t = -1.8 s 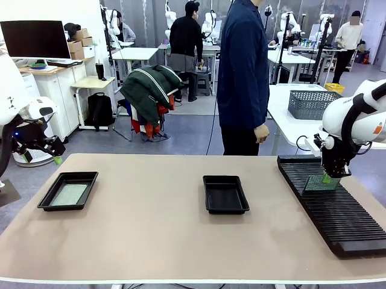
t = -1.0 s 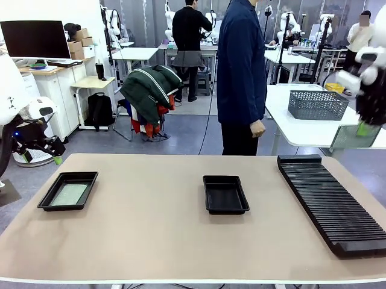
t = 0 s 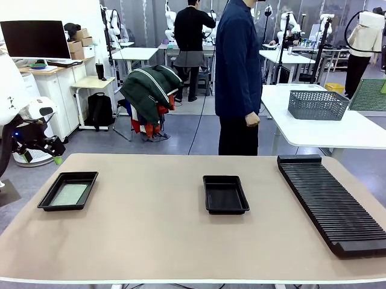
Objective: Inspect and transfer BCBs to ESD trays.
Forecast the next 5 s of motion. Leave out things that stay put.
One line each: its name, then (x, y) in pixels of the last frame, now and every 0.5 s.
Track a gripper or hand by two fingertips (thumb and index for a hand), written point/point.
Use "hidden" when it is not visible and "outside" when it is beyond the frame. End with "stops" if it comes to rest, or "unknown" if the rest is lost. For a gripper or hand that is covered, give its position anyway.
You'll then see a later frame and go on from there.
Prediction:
green circuit board: (370, 95) (369, 96) (339, 118) (275, 153) (232, 174) (221, 182) (219, 186) (219, 190) (220, 193) stops
hand on the left: (258, 123)/(255, 125) (257, 124)/(253, 127) (253, 125)/(250, 127) (254, 127)/(250, 129) (254, 132)/(251, 134) (257, 135)/(254, 138) (258, 138)/(254, 141) stops
robot's right gripper: (385, 92)/(385, 92) (384, 92)/(384, 93) (352, 111)/(352, 112) (274, 153)/(273, 153) (230, 173)/(229, 173) (220, 182)/(220, 182) (221, 185)/(220, 184) (220, 190)/(219, 189) (222, 193)/(221, 193) stops

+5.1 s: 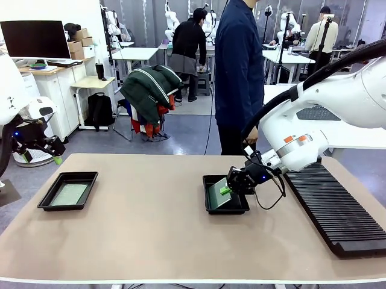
hand on the left: (257, 140)/(253, 143) (255, 141)/(251, 144) (255, 141)/(251, 144) (256, 141)/(252, 144) (257, 140)/(253, 143) (256, 140)/(252, 143) (256, 140)/(253, 143) (257, 139)/(253, 142) (257, 137)/(253, 140) (256, 131)/(252, 133) (245, 128)/(242, 130)
hand on the right: outside outside outside outside outside outside outside outside outside (274, 63)/(276, 68) (284, 51)/(287, 55)
robot's left gripper: (58, 164)/(31, 161) (58, 164)/(31, 161) (58, 164)/(31, 161) (58, 164)/(31, 161) (58, 164)/(31, 161) (58, 164)/(31, 161) (58, 164)/(31, 161) (58, 164)/(31, 161) (67, 161)/(40, 158) (128, 171)/(98, 168) (190, 188)/(159, 188)
robot's right gripper: (222, 194)/(220, 192) (227, 196)/(219, 188) (237, 193)/(218, 182) (247, 185)/(224, 180) (250, 181)/(226, 177) (250, 181)/(226, 177) (250, 181)/(226, 177) (250, 181)/(226, 177) (255, 177)/(231, 171) (306, 166)/(286, 151) (334, 172)/(318, 155)

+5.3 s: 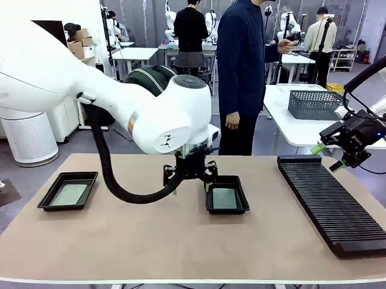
hand on the left: (238, 126)/(234, 128) (247, 126)/(244, 128) (253, 125)/(249, 128) (253, 125)/(249, 128) (252, 126)/(249, 129) (252, 126)/(248, 129) (252, 129)/(248, 131) (250, 133)/(246, 136) (251, 137)/(247, 140) (255, 138)/(251, 141) (257, 139)/(253, 141)
robot's left gripper: (204, 190)/(175, 192) (218, 194)/(191, 194) (225, 192)/(200, 192) (219, 191)/(195, 190) (218, 193)/(194, 193) (219, 194)/(195, 193) (219, 194)/(195, 193) (214, 195)/(199, 195) (209, 194)/(206, 194) stops

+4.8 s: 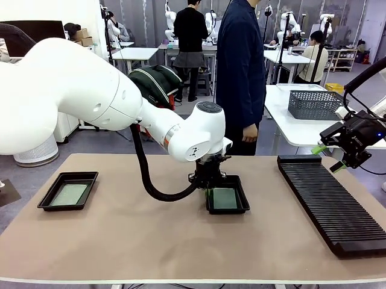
green circuit board: (225, 199) (225, 199) (225, 196) (218, 188) (202, 183) (165, 177) (140, 180) (131, 185) (124, 190) (123, 192) (121, 193)
black plastic tray: (226, 194) (226, 194) (226, 192) (218, 185) (199, 180) (164, 174) (139, 177) (130, 182) (124, 187) (122, 189) (120, 190)
hand on the left: (256, 139)/(253, 141) (257, 138)/(254, 140) (256, 139)/(252, 142) (255, 140)/(252, 143) (254, 139)/(251, 142) (257, 137)/(253, 139) (261, 132)/(258, 134) (257, 127)/(253, 130) (258, 126)/(255, 128) (257, 125)/(253, 127) (254, 125)/(250, 127)
robot's left gripper: (208, 194)/(207, 194) (208, 194)/(207, 194) (209, 193)/(208, 193) (200, 183)/(200, 184) (186, 181)/(186, 181) (152, 174)/(151, 174) (127, 175)/(126, 176) (116, 181)/(116, 181) (111, 184)/(110, 185) (108, 187)/(108, 187) (107, 188)/(106, 188)

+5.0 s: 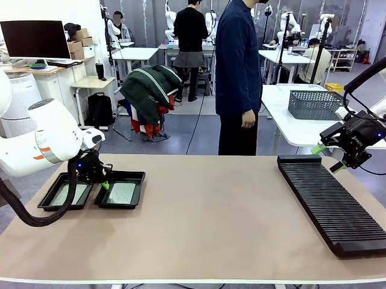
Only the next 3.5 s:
hand on the left: (254, 125)/(250, 127) (252, 125)/(248, 127) (255, 128)/(251, 130) (256, 132)/(252, 135) (256, 139)/(252, 141) (256, 138)/(252, 141) (257, 139)/(253, 141) (260, 139)/(256, 141)
robot's left gripper: (107, 188)/(106, 188) (107, 188)/(106, 188) (110, 186)/(99, 188) (114, 173)/(91, 175) (106, 153)/(79, 152) (102, 150)/(75, 148) stops

